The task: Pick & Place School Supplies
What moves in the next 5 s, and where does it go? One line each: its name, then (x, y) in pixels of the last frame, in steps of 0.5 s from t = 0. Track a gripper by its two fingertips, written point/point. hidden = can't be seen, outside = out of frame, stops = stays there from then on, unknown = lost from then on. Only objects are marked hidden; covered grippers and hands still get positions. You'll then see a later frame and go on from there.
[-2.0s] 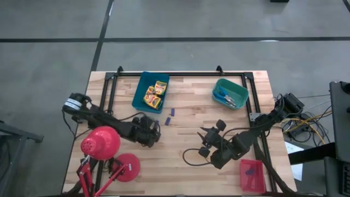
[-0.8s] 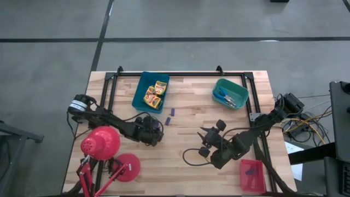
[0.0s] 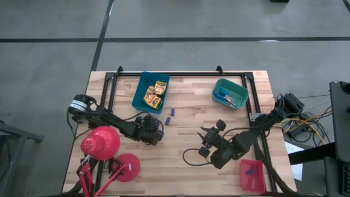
robot's left gripper: (156, 125)/(159, 126) (157, 126)/(159, 127) (164, 127)/(165, 129) (176, 142)/(177, 145) (180, 149)/(179, 153) (177, 143)/(177, 147) stops
robot's right gripper: (198, 132)/(200, 128) (197, 132)/(200, 128) (197, 132)/(200, 128) (197, 132)/(200, 128) (197, 132)/(200, 128) (197, 132)/(200, 128) (196, 135)/(198, 131) (192, 143)/(194, 139) (186, 147)/(188, 144) (185, 147)/(186, 145) (183, 145)/(184, 143)

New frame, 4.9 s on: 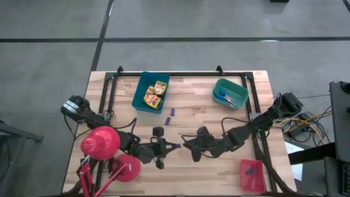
purple eraser: (177, 146) (178, 146) (179, 145) (179, 145) (180, 145) (180, 145) (180, 146) (180, 146) (180, 146) (186, 147) (206, 152)
robot's right gripper: (183, 145)/(184, 143) (182, 144)/(183, 143) (182, 145)/(182, 144) (182, 146)/(182, 144) (181, 145)/(182, 144) (181, 145)/(182, 143) (182, 144)/(182, 144) (182, 144)/(182, 144) (182, 144)/(182, 144) (183, 147)/(183, 147) (207, 148)/(207, 148)

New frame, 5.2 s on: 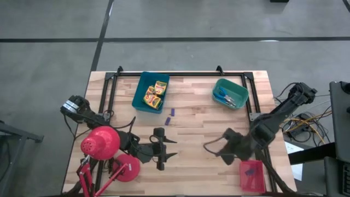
purple eraser: (218, 155) hidden hidden hidden hidden hidden hidden hidden hidden hidden (243, 165)
robot's left gripper: (177, 142)/(177, 153) (177, 142)/(178, 153) (176, 142)/(177, 152) (176, 142)/(177, 152) (176, 142)/(177, 152) (176, 142)/(177, 152) (174, 134)/(177, 144) (172, 124)/(176, 131) (171, 111)/(174, 120) (168, 115)/(173, 121) (165, 111)/(170, 117)
robot's right gripper: (219, 152)/(219, 152) (243, 164)/(244, 164) (254, 170)/(254, 170) (251, 170)/(253, 169) (251, 170)/(252, 169) (244, 167)/(245, 166) (223, 153)/(224, 152) (217, 139)/(218, 138) (215, 131)/(216, 129) (211, 124)/(212, 123) (208, 117)/(211, 114)

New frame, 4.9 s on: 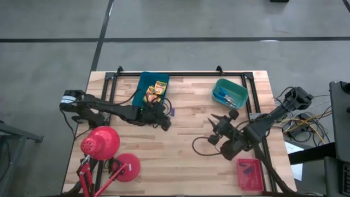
purple eraser: hidden hidden hidden hidden hidden hidden hidden hidden (181, 122) (188, 123) (192, 127)
robot's left gripper: (163, 111)/(169, 116) (165, 114)/(171, 120) (165, 117)/(171, 123) (165, 119)/(171, 124) (166, 120)/(170, 123) (167, 120)/(169, 123) (171, 119)/(173, 122) (176, 120)/(178, 123) (180, 121)/(181, 125) (186, 122)/(187, 126) (189, 125)/(190, 128)
robot's right gripper: (208, 118)/(211, 115) (208, 116)/(211, 113) (208, 116)/(211, 113) (208, 116)/(211, 113) (208, 116)/(211, 113) (208, 117)/(210, 114) (208, 117)/(210, 115) (207, 120)/(211, 115) (206, 122)/(211, 115) (204, 123)/(210, 117) (196, 132)/(201, 125)

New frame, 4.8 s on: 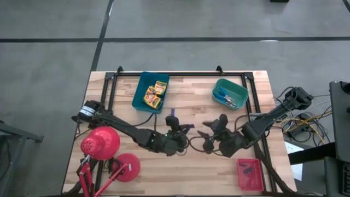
robot's left gripper: (188, 124)/(189, 128) (191, 126)/(191, 129) (194, 129)/(195, 132) (195, 128)/(195, 132) (195, 128)/(195, 132) (195, 128)/(195, 132) (195, 128)/(196, 134) (195, 127)/(196, 134) (195, 126)/(196, 132) (188, 116)/(190, 122) (183, 124)/(184, 129)
robot's right gripper: (198, 130)/(203, 123) (196, 133)/(200, 125) (196, 133)/(200, 125) (197, 132)/(199, 128) stops

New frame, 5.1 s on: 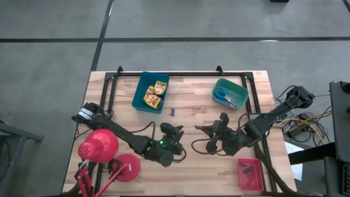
robot's left gripper: (183, 125)/(184, 130) (185, 134)/(186, 141) (182, 133)/(182, 140) (185, 138)/(184, 145) (185, 137)/(184, 144) (185, 135)/(184, 142) (186, 133)/(185, 140) (183, 126)/(183, 133) (177, 111)/(181, 117) (173, 97)/(178, 101) (170, 98)/(175, 101)
robot's right gripper: (201, 129)/(201, 128) (213, 142)/(214, 142) (237, 166)/(238, 166) (247, 169)/(247, 169) (248, 169)/(249, 168) (249, 170)/(251, 168) (249, 172)/(251, 168) (219, 144)/(222, 140) (216, 139)/(218, 135) (215, 136)/(217, 133) (216, 135)/(217, 133)

